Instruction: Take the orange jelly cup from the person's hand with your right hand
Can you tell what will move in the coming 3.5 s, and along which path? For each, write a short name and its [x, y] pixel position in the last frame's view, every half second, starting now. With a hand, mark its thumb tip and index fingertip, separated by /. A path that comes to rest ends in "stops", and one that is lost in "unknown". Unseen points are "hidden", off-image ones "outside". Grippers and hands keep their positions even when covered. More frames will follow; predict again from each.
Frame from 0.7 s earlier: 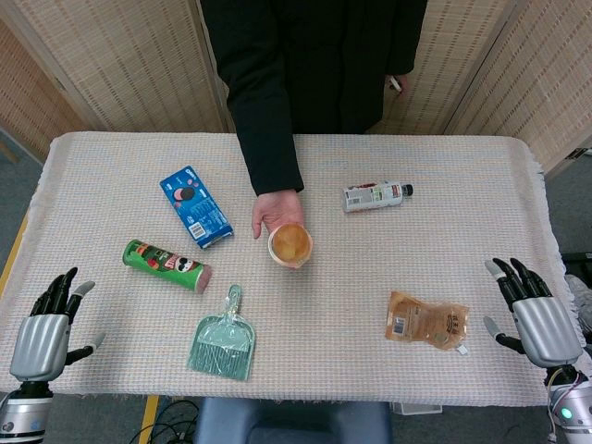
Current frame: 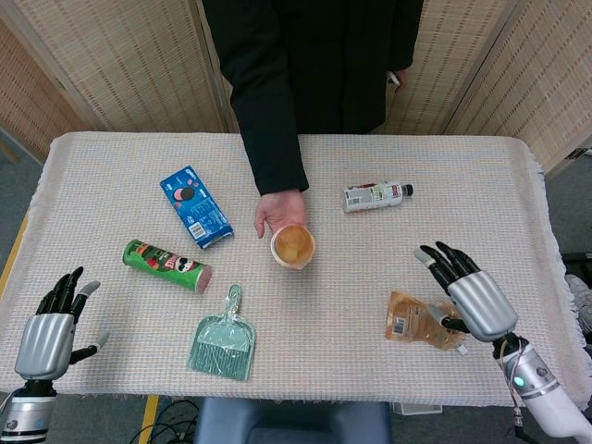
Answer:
orange jelly cup: [293, 246] [290, 247] [286, 246] [283, 245] [289, 244] [325, 240] [363, 250] [358, 258]
left robot hand: [107, 334]/[99, 283] [100, 340]/[90, 290] [93, 345]/[82, 295] [90, 347]/[79, 295] [90, 346]/[78, 295] [92, 344]/[81, 293] [98, 343]/[88, 291] [99, 343]/[89, 291]
right robot hand: [430, 306]/[416, 251] [357, 286]/[331, 233] [297, 267]/[264, 220] [291, 261]/[270, 226] [293, 258]/[275, 227] [329, 255]/[314, 222] [364, 263]/[351, 232] [358, 269]/[347, 241]
human hand on the left: [260, 238]/[287, 267] [250, 235]/[283, 265] [241, 232]/[279, 263] stops

